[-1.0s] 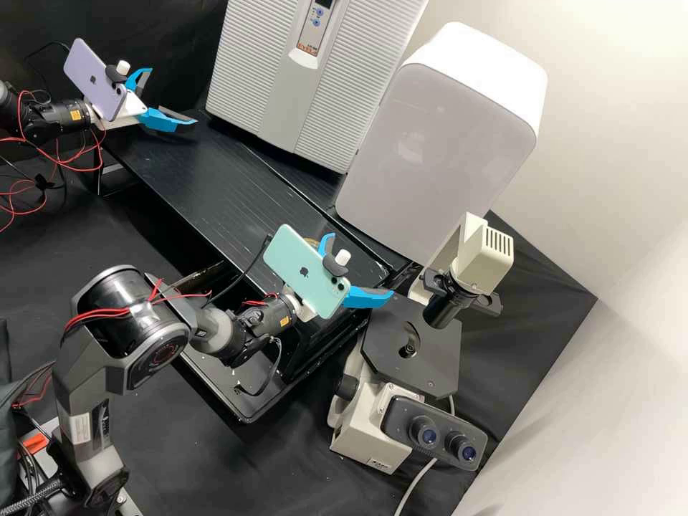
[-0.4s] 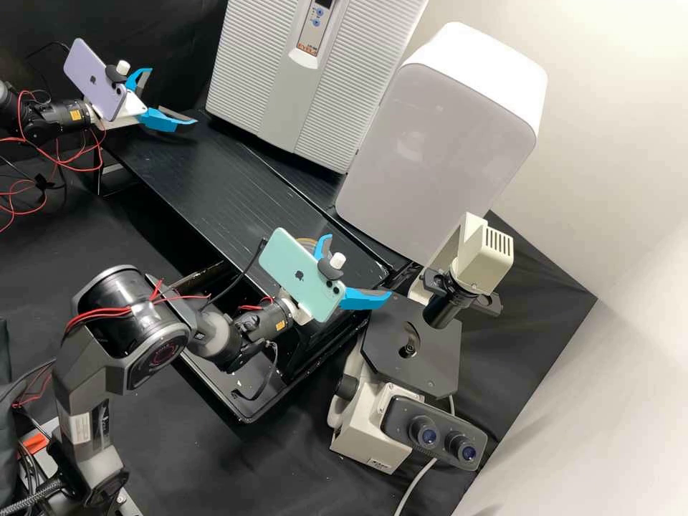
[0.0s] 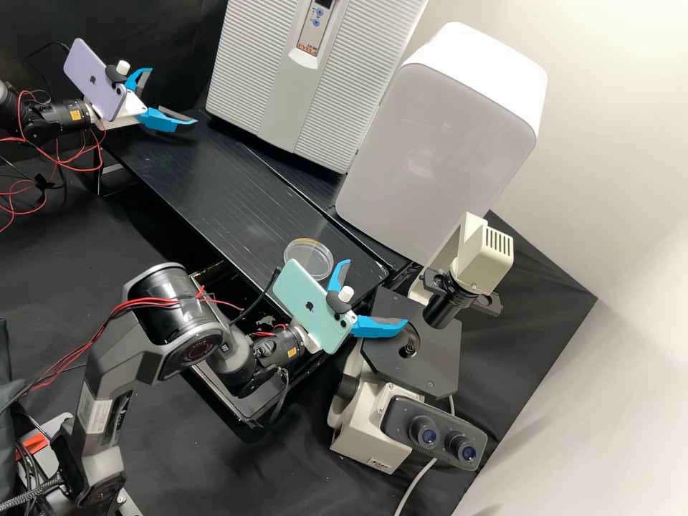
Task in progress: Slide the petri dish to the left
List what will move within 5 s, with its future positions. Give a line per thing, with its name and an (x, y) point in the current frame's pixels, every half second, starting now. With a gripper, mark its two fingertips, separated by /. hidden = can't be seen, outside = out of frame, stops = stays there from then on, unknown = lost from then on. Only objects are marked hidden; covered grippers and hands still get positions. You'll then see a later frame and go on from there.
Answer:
clear petri dish: (308, 259) (308, 259) (308, 259) (308, 259) (308, 259) (308, 259) (308, 259) (308, 259) (308, 257) (291, 242) (260, 216)
robot's right gripper: (397, 329)/(344, 270) (374, 311)/(318, 255) (376, 299)/(317, 243) (355, 275)/(289, 224) (339, 289)/(276, 241) (332, 291)/(269, 245) (331, 279)/(283, 244) (332, 279)/(284, 243) (332, 279)/(284, 244) (331, 274)/(283, 238) (276, 218)/(221, 190)

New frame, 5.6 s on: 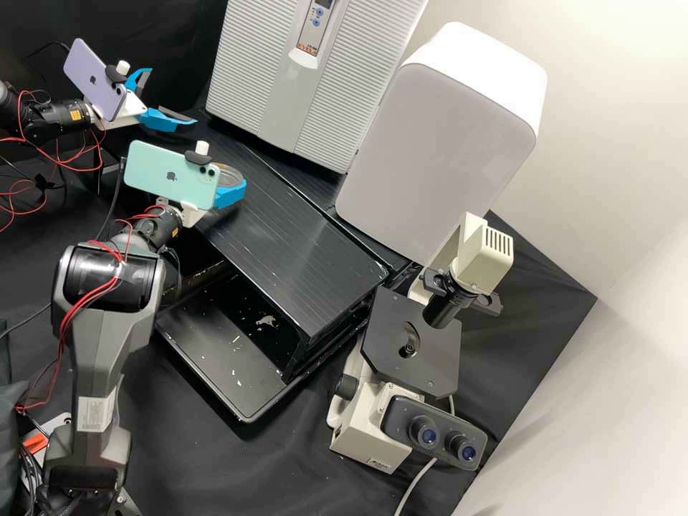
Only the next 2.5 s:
clear petri dish: (220, 182) (210, 172) (199, 162) (194, 158) stops
robot's right gripper: (246, 185)/(190, 163) (242, 172)/(188, 154) (221, 158)/(163, 142) (219, 157)/(161, 141) (216, 163)/(159, 149) (222, 164)/(149, 148)

